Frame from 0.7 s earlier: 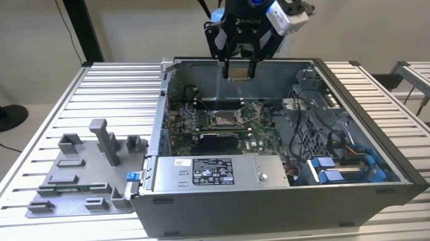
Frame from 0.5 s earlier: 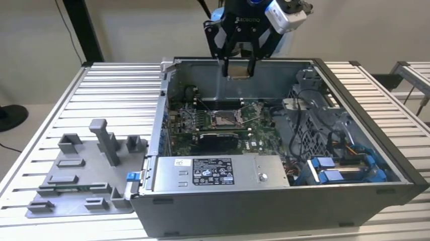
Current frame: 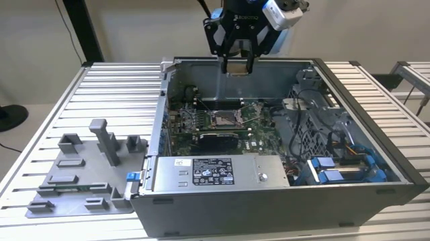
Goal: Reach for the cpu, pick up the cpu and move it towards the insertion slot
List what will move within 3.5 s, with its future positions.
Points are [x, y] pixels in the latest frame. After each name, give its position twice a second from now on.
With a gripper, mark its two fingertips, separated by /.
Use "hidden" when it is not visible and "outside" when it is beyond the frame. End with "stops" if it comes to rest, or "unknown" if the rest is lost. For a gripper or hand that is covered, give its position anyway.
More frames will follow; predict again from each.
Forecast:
square CPU chip: [237, 68] [235, 64] [234, 61] [233, 60] stops
gripper: [238, 75]/[238, 75] [237, 71]/[237, 71] [235, 67]/[235, 67] [234, 65]/[234, 65] stops

